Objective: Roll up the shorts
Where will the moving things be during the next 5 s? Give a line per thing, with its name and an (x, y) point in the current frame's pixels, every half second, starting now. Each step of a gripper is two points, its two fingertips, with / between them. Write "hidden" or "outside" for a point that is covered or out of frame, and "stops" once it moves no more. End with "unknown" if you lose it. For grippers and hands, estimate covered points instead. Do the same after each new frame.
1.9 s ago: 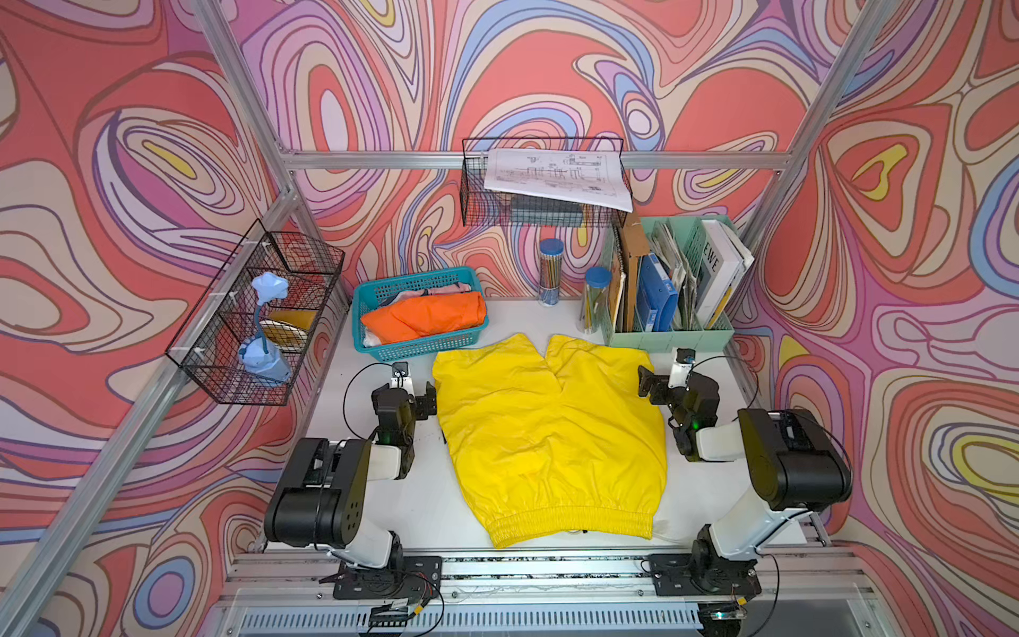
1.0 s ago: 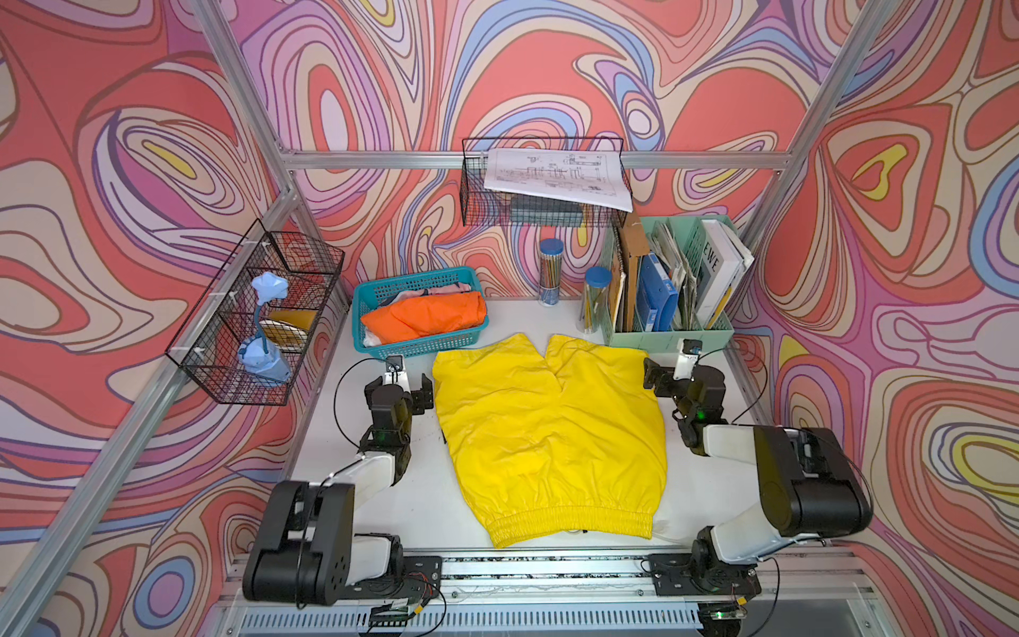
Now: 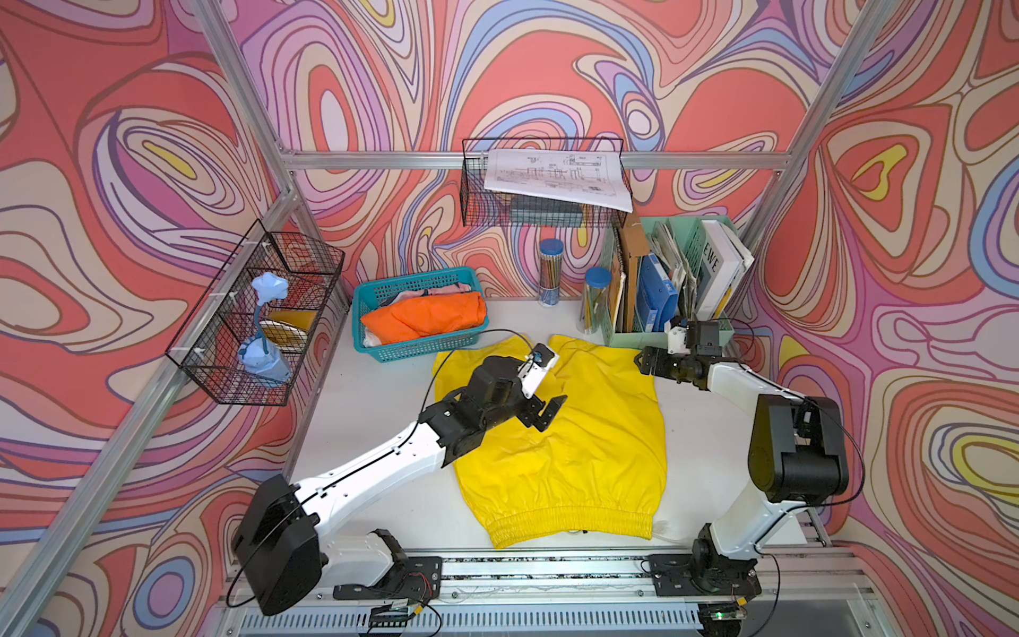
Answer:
yellow shorts: (554, 435) (554, 435) (554, 435) (554, 435) (553, 435) (553, 434) (560, 419) (526, 425) (500, 428) (487, 430) (486, 430)
robot's left gripper: (533, 367)/(565, 397) (610, 437)/(632, 478) (633, 473)/(656, 516) (636, 481)/(660, 523) (639, 490)/(654, 515) (646, 500)/(647, 501) (630, 463)/(631, 464) (547, 458)/(548, 459) (486, 465)/(487, 465) (421, 469)/(461, 463) (448, 417)/(479, 417)
robot's right gripper: (637, 359)/(666, 364) (636, 367)/(660, 374) (636, 367)/(658, 373) (633, 371)/(653, 378) (634, 372)/(647, 377) (657, 371)/(658, 372) (651, 330)/(653, 331) (527, 329)/(528, 328) (483, 356)/(484, 355) (460, 349)/(477, 340) (515, 353)/(542, 349)

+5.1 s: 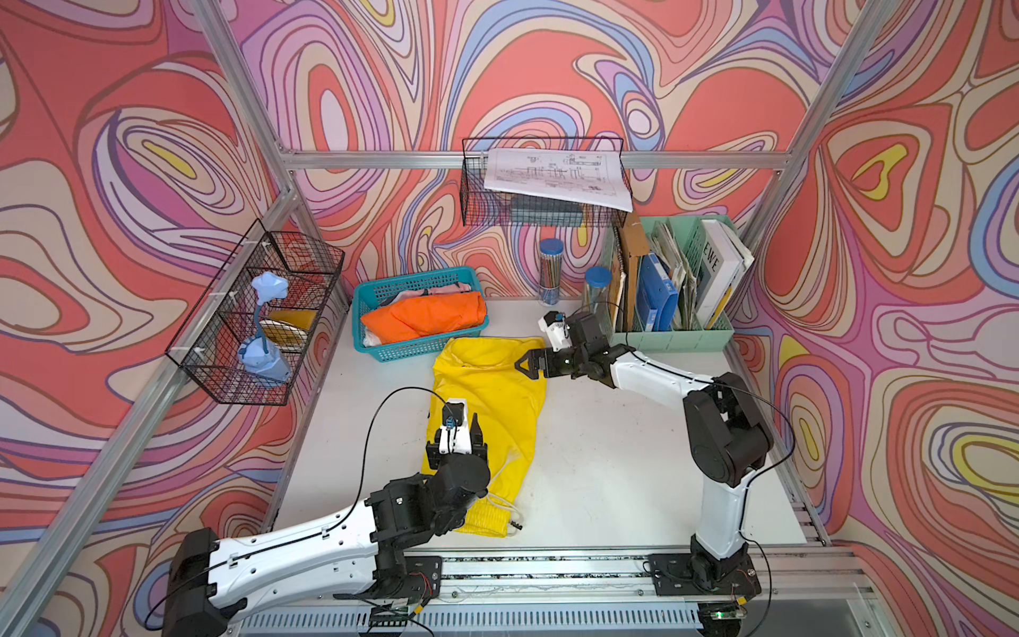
yellow shorts: (486, 430) (486, 430) (523, 407) (536, 398) (538, 397) (538, 397) (538, 397) (538, 397) (541, 395) (541, 393) (544, 387)
robot's left gripper: (458, 414)/(476, 415) (471, 417)/(473, 417) (496, 428)/(497, 428) (531, 437)/(532, 437) (520, 456)/(522, 456) (520, 452)/(521, 452) (516, 442)/(518, 443) (519, 437)/(520, 438) (523, 436)/(524, 437) (525, 436)/(526, 436) (512, 428)/(530, 435)
robot's right gripper: (517, 364)/(544, 361) (524, 388)/(545, 390) (566, 381)/(568, 381) (571, 346)/(598, 346) (561, 400)/(583, 378) (556, 464)/(565, 429) (553, 485)/(553, 453) (559, 493)/(556, 462) (551, 493)/(546, 465) (547, 482)/(546, 473) (560, 456)/(561, 451)

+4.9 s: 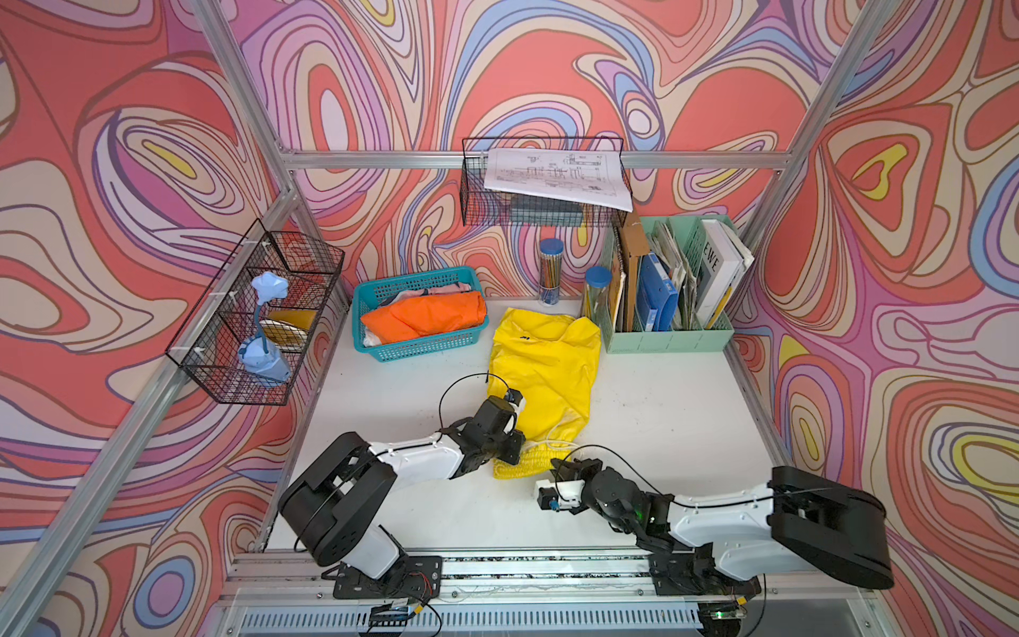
robot's left gripper: (517, 438)/(525, 441) (494, 402)/(524, 414) (472, 395)/(505, 404) (476, 401)/(507, 412) (507, 408)/(533, 441) (522, 425)/(528, 466) (539, 429)/(537, 469) (539, 420)/(536, 458) (538, 419)/(535, 454) (541, 430)/(539, 451) (541, 443)/(540, 447)
robot's right gripper: (553, 466)/(554, 461) (566, 445)/(568, 440) (552, 439)/(554, 435) (550, 440)/(553, 439) (559, 435)/(562, 435) (562, 434)/(564, 434) (560, 436)/(562, 437) (561, 437)/(563, 438) (565, 437)/(567, 437) (568, 438)/(570, 438) (573, 428)/(582, 431)

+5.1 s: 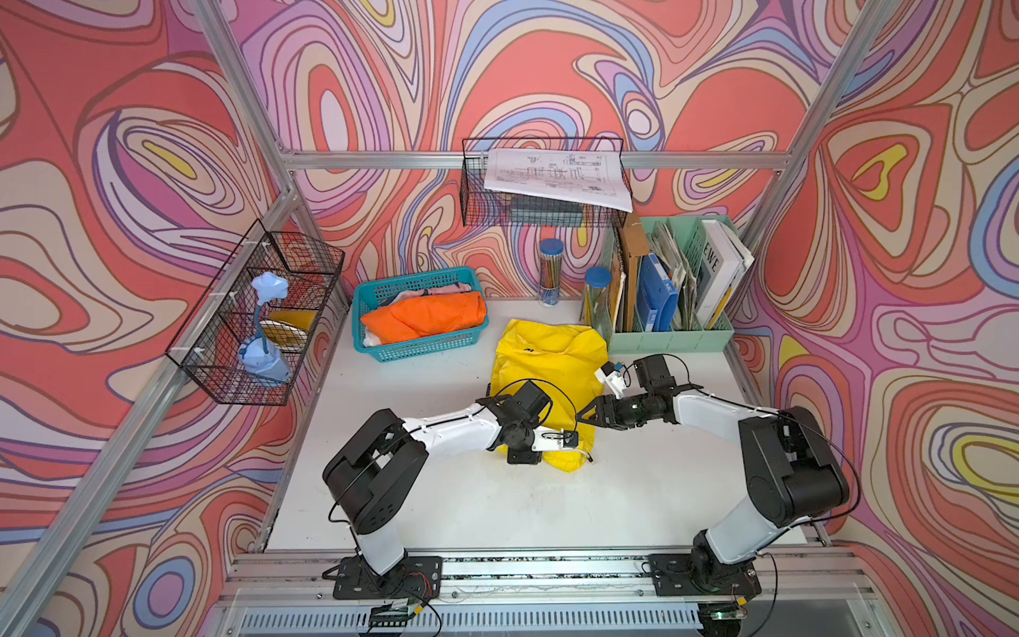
robot's left gripper: (539, 448)/(539, 452) (542, 442)/(543, 446) (542, 440)/(543, 442) (538, 441)/(539, 444) (536, 443)/(538, 445) (533, 442)/(535, 444) (534, 447)/(536, 449) (526, 398)/(534, 433) (505, 383)/(517, 427) (517, 412)/(521, 458) (529, 421)/(528, 463)
robot's right gripper: (577, 418)/(590, 421) (608, 389)/(628, 386) (574, 440)/(589, 415) (561, 470)/(565, 443) (555, 459)/(556, 438) (547, 447)/(552, 426) (552, 442)/(552, 438) (565, 446)/(566, 441) (553, 426)/(554, 422) (556, 436)/(558, 434) (557, 436)/(559, 436)

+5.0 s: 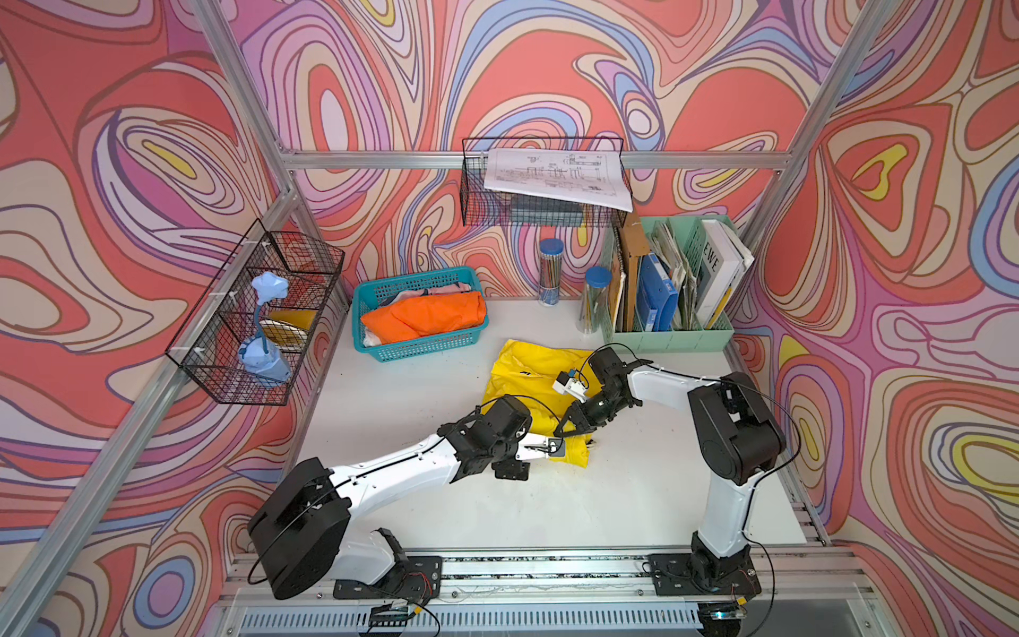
yellow shorts: (543, 401) (543, 403) (544, 404) (545, 404) (545, 407) (539, 413) (534, 410) (532, 409) (530, 408) (525, 408) (521, 408)
robot's left gripper: (529, 421)/(528, 463) (535, 421)/(532, 460) (538, 413)/(536, 452) (536, 429)/(536, 443) (534, 436)/(533, 443) (526, 440)/(526, 447) stops
robot's right gripper: (557, 436)/(559, 436) (561, 436)/(564, 436) (564, 440)/(566, 440) (563, 439)/(565, 439) (575, 416)/(596, 420) (609, 393)/(641, 391) (593, 410)/(620, 384) (567, 461)/(578, 419) (563, 474)/(565, 438) (551, 460)/(556, 429) (550, 453)/(554, 430)

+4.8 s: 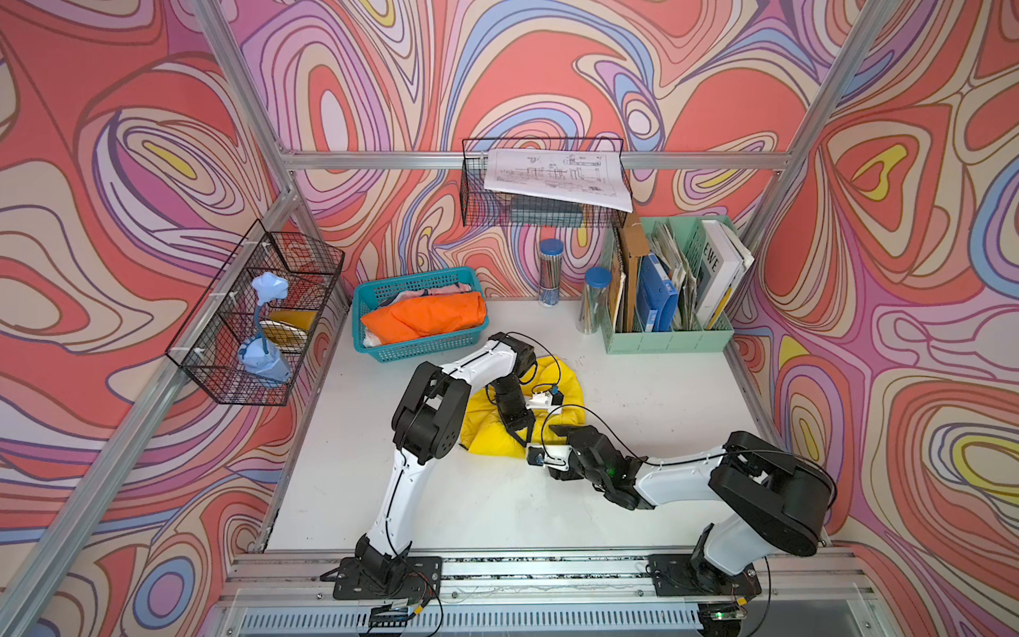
yellow shorts: (522, 408) (519, 408) (519, 410) (522, 412) (521, 421) (524, 427) (527, 428) (527, 428) (525, 429) (521, 432) (517, 433)
robot's left gripper: (525, 443)/(527, 446) (525, 442)/(527, 447) (520, 421)/(527, 450) (497, 371)/(513, 410) (497, 378)/(512, 421) (515, 417)/(516, 461) (527, 432)/(522, 474) (527, 430)/(524, 454) (525, 437)/(524, 445) (517, 446)/(517, 454) (518, 442)/(518, 449)
robot's right gripper: (547, 455)/(552, 427) (549, 448)/(552, 433) (553, 444)/(554, 441) (559, 444)/(560, 440) (551, 450)/(552, 448) (554, 453)/(555, 452) (556, 447)/(558, 447) (557, 448)/(558, 448) (558, 432)/(573, 435) (597, 399)/(627, 395) (594, 400)/(628, 379)

